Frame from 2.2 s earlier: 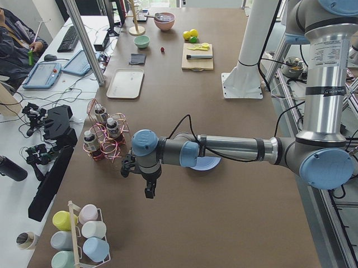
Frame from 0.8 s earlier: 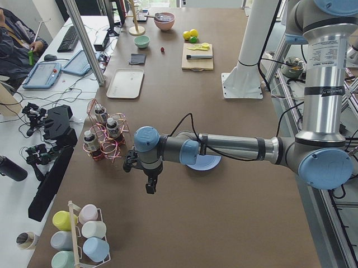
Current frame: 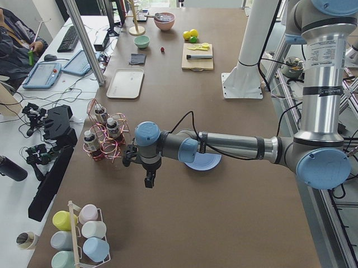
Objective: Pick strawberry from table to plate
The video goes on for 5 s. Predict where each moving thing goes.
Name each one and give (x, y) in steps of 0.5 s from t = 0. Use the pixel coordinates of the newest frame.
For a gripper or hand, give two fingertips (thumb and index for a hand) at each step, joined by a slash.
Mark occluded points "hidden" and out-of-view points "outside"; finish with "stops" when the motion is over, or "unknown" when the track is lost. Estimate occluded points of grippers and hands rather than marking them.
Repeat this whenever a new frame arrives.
blue plate: (201, 152) (201, 152) (201, 152) (201, 152) (201, 152) (201, 152) (201, 152) (201, 152) (199, 146) (196, 139) (186, 123)
left gripper: (149, 188)/(150, 184) (155, 178)/(156, 175) (160, 169)/(161, 165) (166, 168)/(168, 165) (172, 171)/(174, 167) (178, 173)/(180, 170) (183, 175)/(186, 172) (188, 177)/(190, 174) (186, 170)/(188, 167) (185, 164)/(187, 161) (177, 145)/(178, 143)
right gripper: outside outside (173, 22)/(173, 20) (173, 23)/(173, 21) (173, 24)/(173, 22) (172, 26)/(172, 24) (172, 26)/(172, 24) (172, 26)/(172, 24) (171, 27)/(171, 25) (171, 28)/(171, 26) (168, 32)/(168, 29)

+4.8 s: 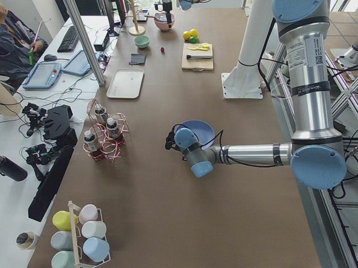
blue plate: (195, 136) (177, 110) (170, 93) (170, 88) stops
red strawberry: (162, 50) (162, 50) (162, 50) (162, 50) (162, 50) (162, 50) (166, 60) (170, 70) (173, 79) (174, 82) (174, 86)
left gripper: (184, 160)/(186, 158) (169, 129)/(171, 127) (165, 108)/(166, 106) (168, 101)/(169, 99) (169, 101)/(170, 98) (171, 101)/(172, 97) (165, 111)/(166, 108) (159, 123)/(160, 119) (153, 133)/(154, 129) (153, 135)/(154, 132) (153, 138)/(154, 134)
right gripper: (170, 28)/(170, 26) (165, 35)/(165, 33) (161, 43)/(161, 41) (160, 49)/(160, 46) (161, 50)/(161, 48) (162, 52)/(162, 49) (166, 62)/(166, 59) (170, 72)/(170, 69) (173, 81)/(173, 78) (173, 84)/(173, 81) (172, 87)/(173, 84)

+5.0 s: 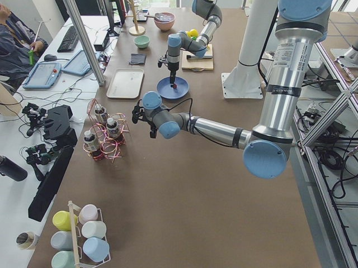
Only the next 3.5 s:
left gripper: (153, 138)/(154, 135) (142, 150)/(144, 148) (131, 163)/(135, 160) (128, 171)/(133, 168) (130, 176)/(134, 174) (132, 179)/(136, 177) (134, 183)/(138, 180) (136, 185)/(139, 183)
right gripper: (172, 87)/(173, 84) (167, 58)/(167, 56) (161, 30)/(161, 27) outside outside outside outside outside
hand on the left: (8, 10)/(4, 7) (9, 11)/(5, 7) (9, 11)/(5, 8) (16, 31)/(16, 31) (21, 48)/(24, 51) (19, 48)/(22, 52) (17, 48)/(21, 52) (16, 47)/(20, 52)
hand on the right: (31, 45)/(30, 49) (31, 45)/(30, 49) (31, 45)/(30, 49) (29, 43)/(28, 47) (25, 39)/(23, 42) (18, 29)/(15, 30) (10, 19)/(7, 18) (4, 12)/(2, 9)

